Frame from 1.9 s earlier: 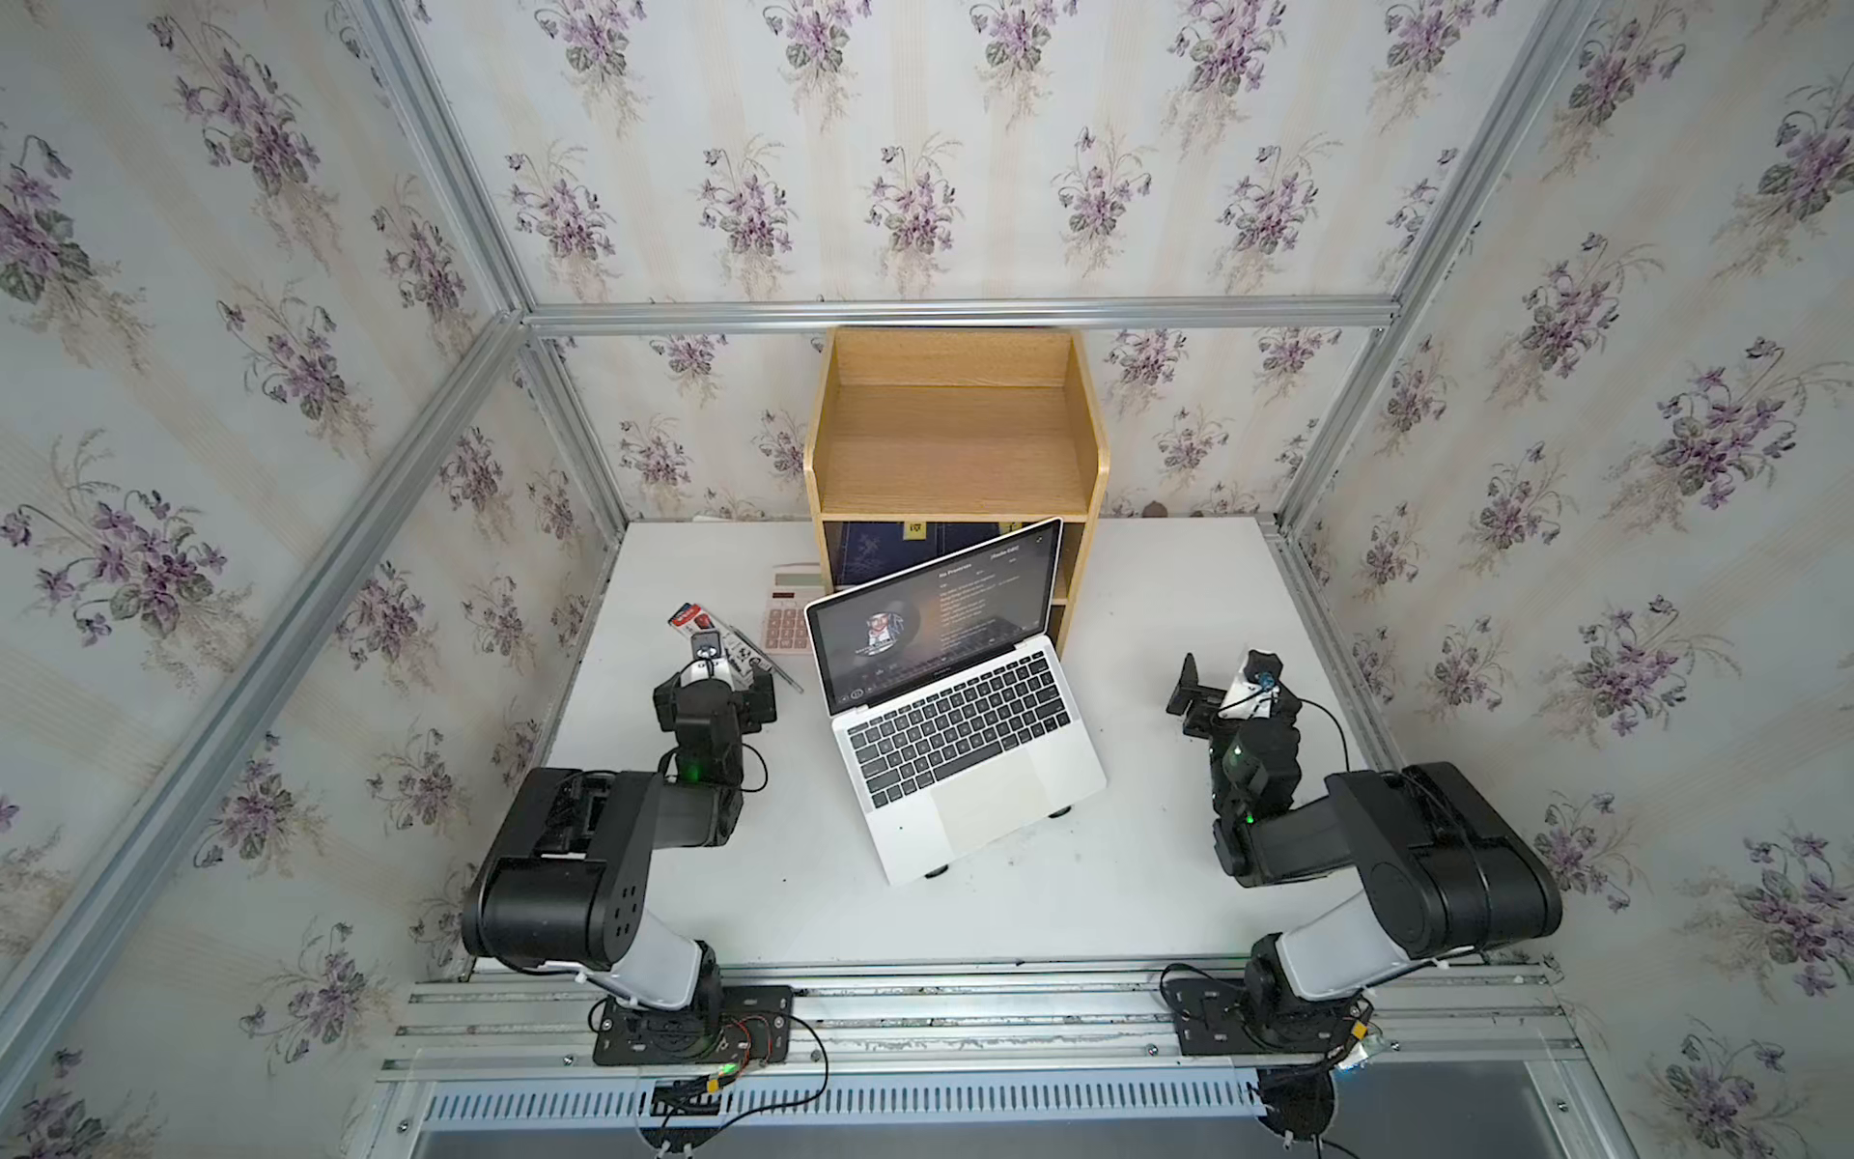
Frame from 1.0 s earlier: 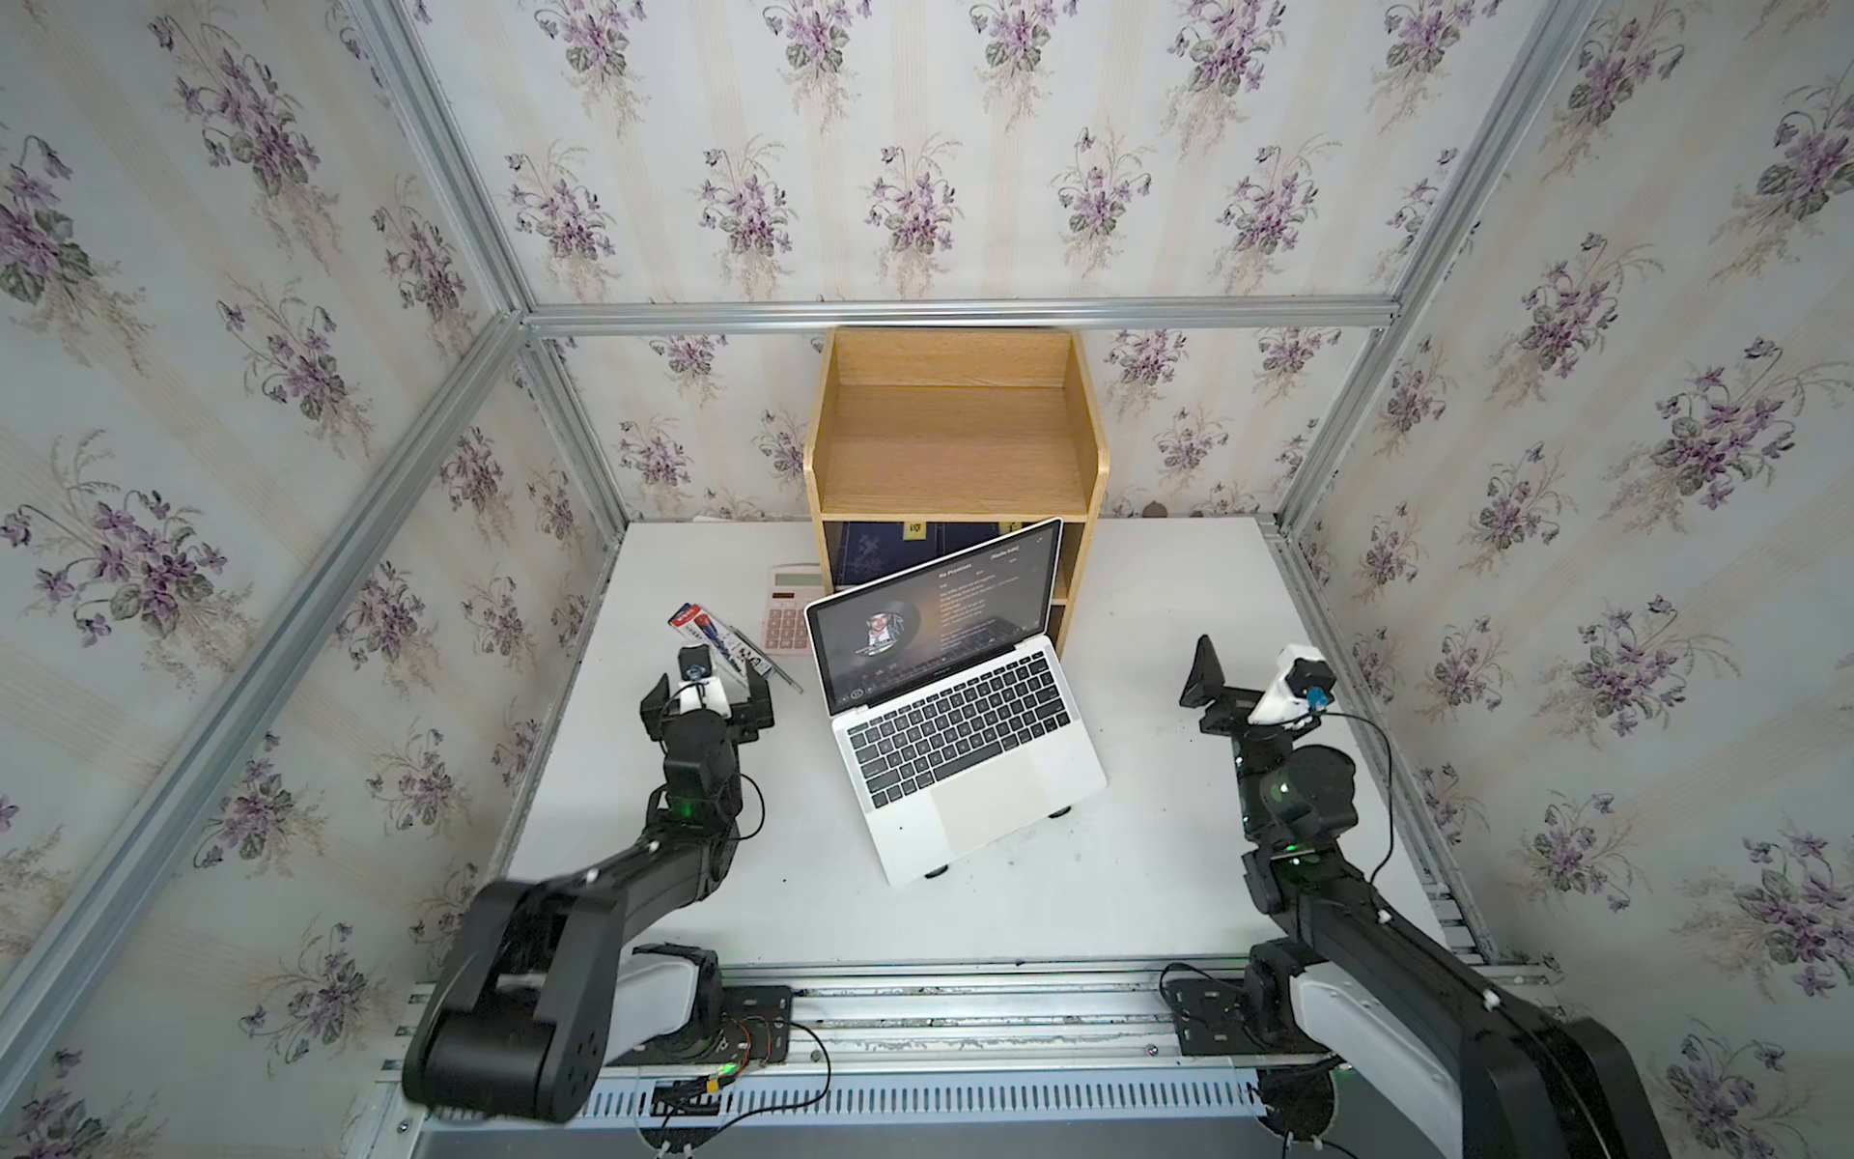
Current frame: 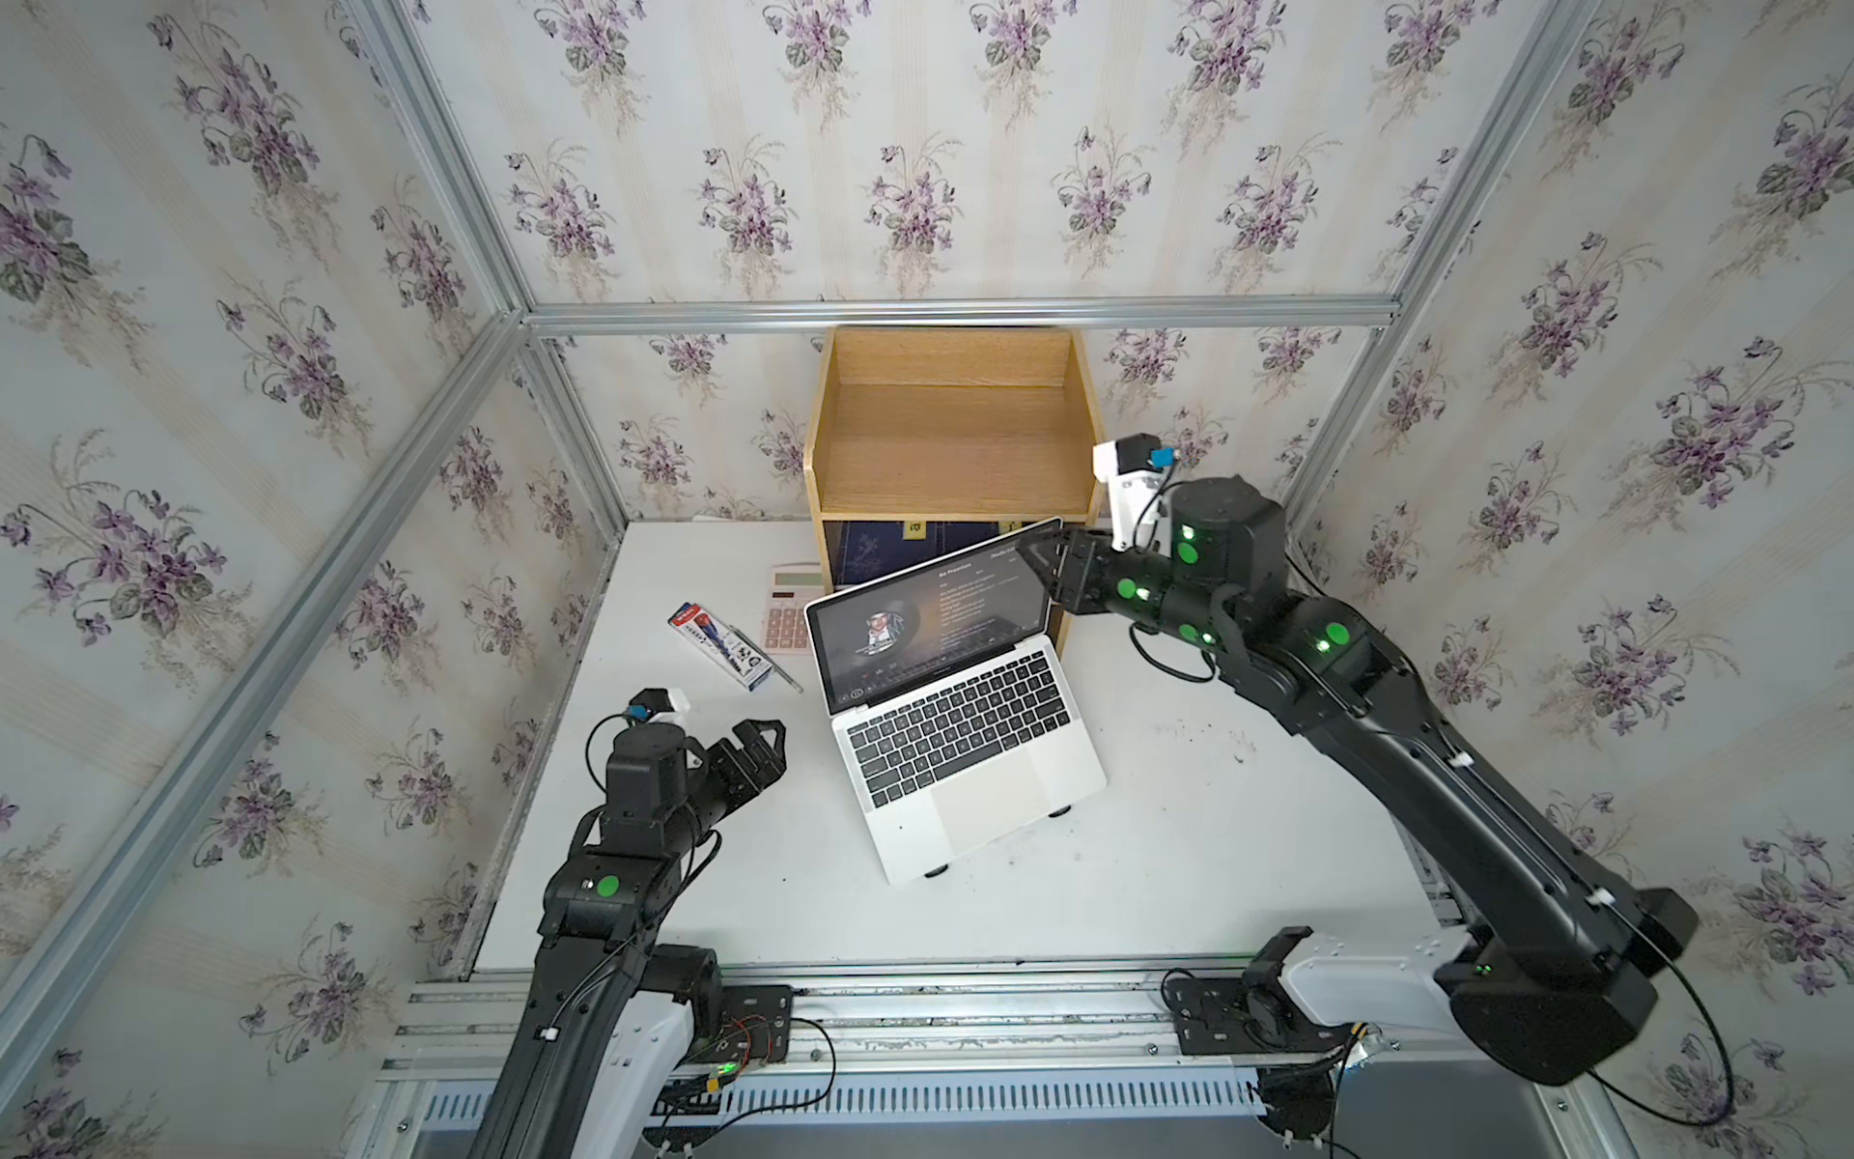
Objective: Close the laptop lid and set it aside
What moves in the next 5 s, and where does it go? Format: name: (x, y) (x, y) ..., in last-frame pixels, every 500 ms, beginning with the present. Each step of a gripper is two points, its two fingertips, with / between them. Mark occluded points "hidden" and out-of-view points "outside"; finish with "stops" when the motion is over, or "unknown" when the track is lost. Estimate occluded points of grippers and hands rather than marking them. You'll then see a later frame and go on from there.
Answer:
silver laptop: (956, 698) (956, 698) (956, 698) (956, 713) (968, 756) stops
robot's left gripper: (726, 765)/(781, 727) (744, 783)/(792, 747) (745, 788)/(791, 751) (733, 796)/(781, 757) (738, 790)/(784, 751) (773, 794)/(813, 760) (816, 805)/(849, 785) (835, 797)/(869, 789) (854, 796)/(878, 792) (875, 791)/(882, 790) (881, 775)/(889, 775)
robot's right gripper: (1021, 542)/(1040, 543) (928, 527)/(930, 527) (919, 549)/(922, 549) (937, 565)/(939, 564) (984, 655)/(986, 654) (983, 757)/(985, 756) (992, 779)/(994, 779) (1080, 708)/(1082, 708) (1090, 709)/(1092, 709) (1092, 717)/(1094, 718) (1090, 726)/(1092, 727)

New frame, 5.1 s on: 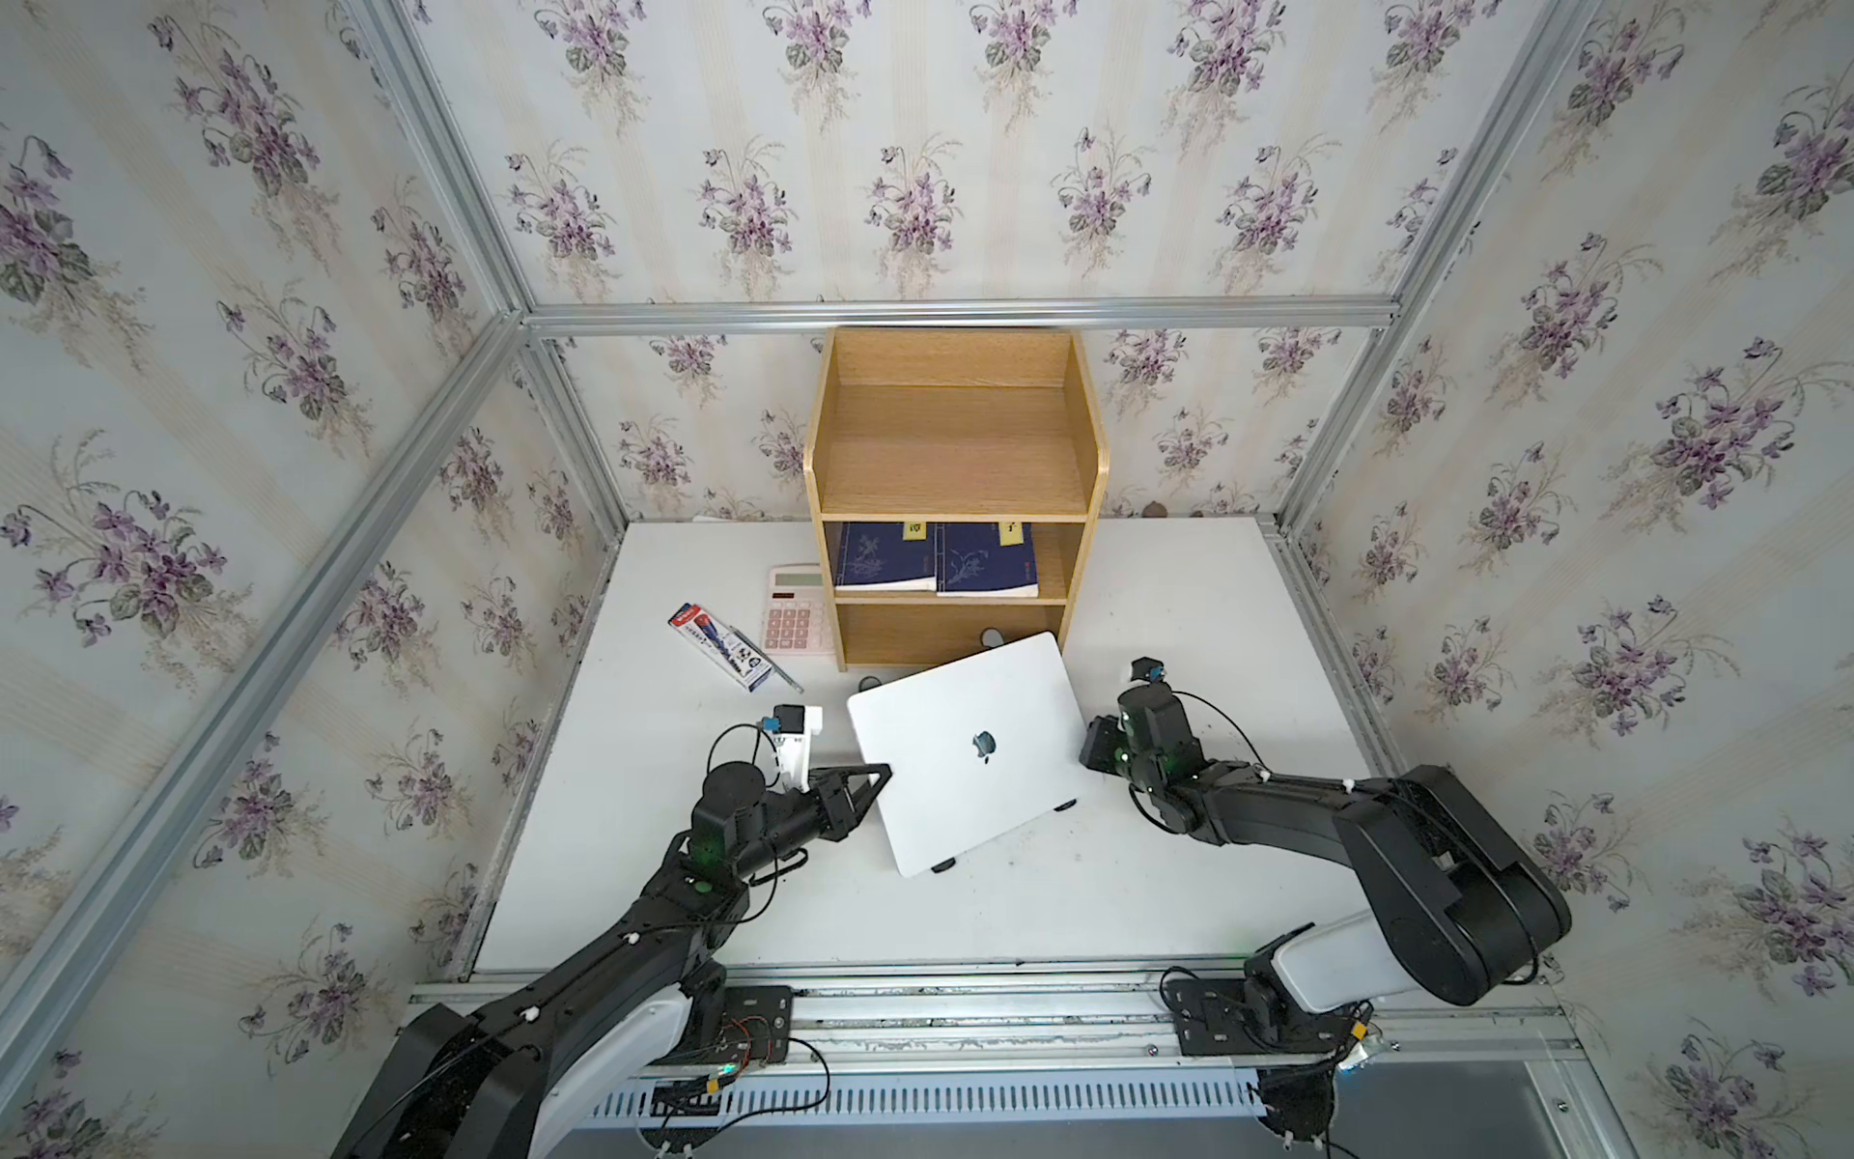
silver laptop: (979, 750) (976, 750) (969, 750) (924, 746) (878, 704) (861, 608) (873, 506) (930, 464) (942, 447) (947, 476) (959, 478)
robot's left gripper: (881, 772)/(890, 773) (902, 755)/(905, 755) (885, 739)/(890, 740) (825, 748)/(830, 747) (770, 727)/(771, 723) (742, 657)/(740, 651) (772, 552)/(770, 544) (860, 524)/(860, 517) (891, 512)/(891, 505) (919, 538)/(920, 530) (934, 534)/(934, 526)
robot's right gripper: (1089, 728)/(1091, 729) (1093, 732)/(1095, 733) (1112, 701)/(1114, 702) (1154, 699)/(1160, 701) (1154, 703)/(1159, 706) stops

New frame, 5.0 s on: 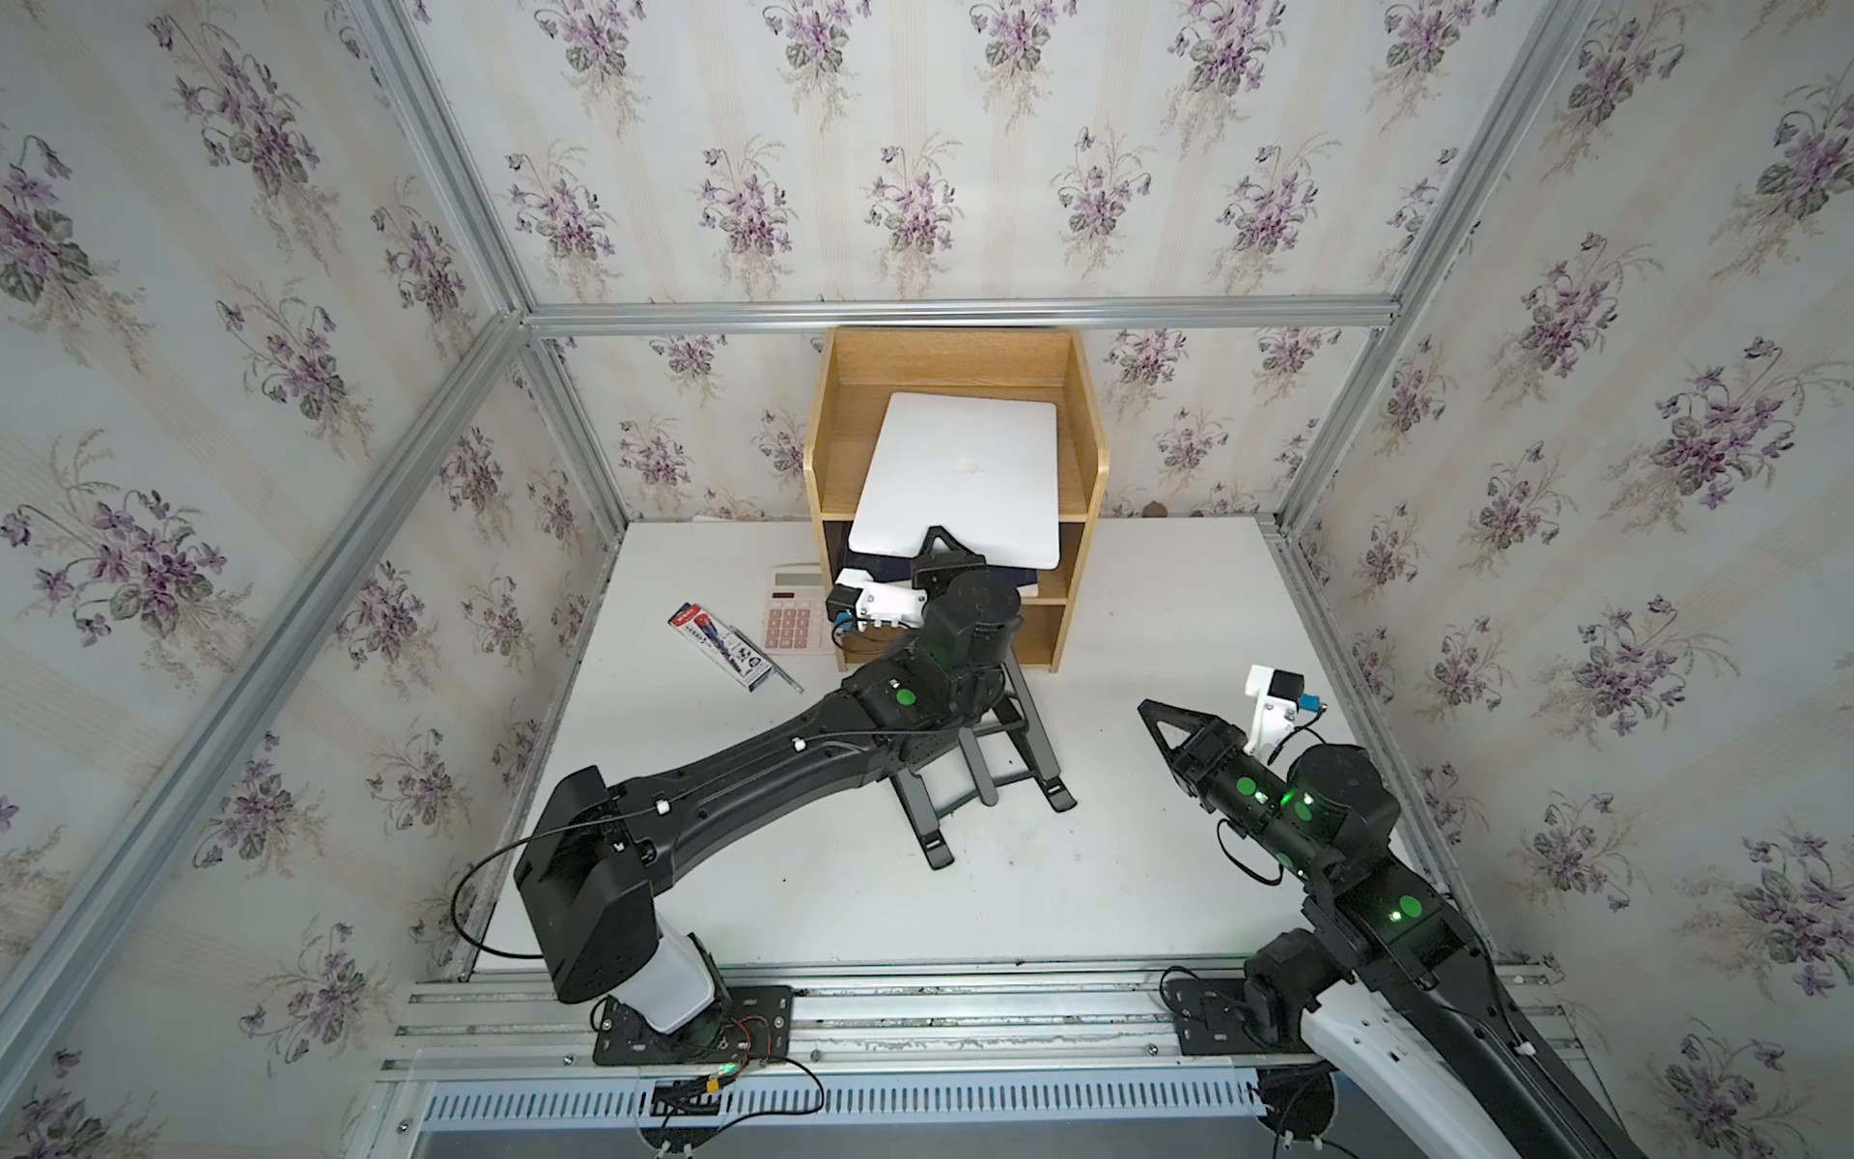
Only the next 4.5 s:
robot's left gripper: (933, 536)/(933, 527) (944, 534)/(945, 502) (960, 526)/(964, 487) (972, 520)/(986, 469) (918, 563)/(955, 504) (759, 601)/(831, 571) (663, 670)/(744, 645) (620, 703)/(693, 672) (659, 695)/(730, 677) (679, 680)/(750, 670)
robot's right gripper: (1142, 704)/(1146, 712) (1136, 706)/(1142, 715) (1136, 705)/(1143, 716) (1136, 705)/(1146, 719) (1158, 697)/(1185, 720) (1206, 681)/(1265, 716) (1187, 693)/(1265, 714) (1212, 680)/(1290, 703) (1207, 675)/(1282, 695) (1195, 653)/(1268, 668)

